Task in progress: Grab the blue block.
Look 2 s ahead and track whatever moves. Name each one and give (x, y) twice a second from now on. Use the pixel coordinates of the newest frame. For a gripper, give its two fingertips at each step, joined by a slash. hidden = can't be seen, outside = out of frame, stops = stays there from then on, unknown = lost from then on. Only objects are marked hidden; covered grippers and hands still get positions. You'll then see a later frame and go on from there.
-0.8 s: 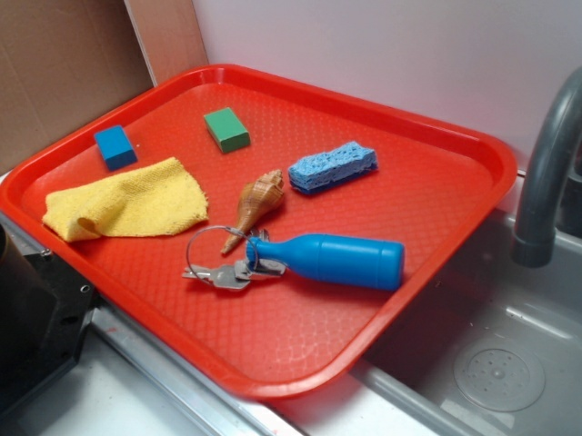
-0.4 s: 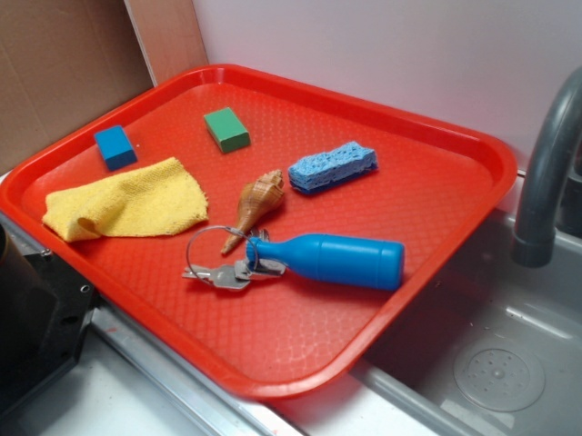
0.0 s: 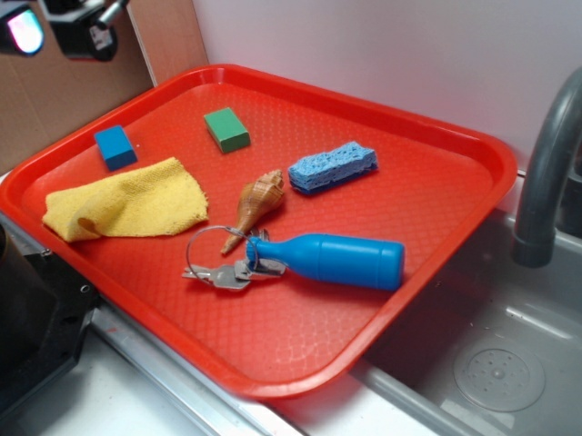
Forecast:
blue block: (115, 148) (115, 148) (115, 148) (117, 141) (126, 134)
robot's right gripper: (47, 54)/(106, 56) (28, 108)/(97, 89) (68, 137)/(132, 119) (103, 146)/(162, 129) (115, 153)/(159, 144)

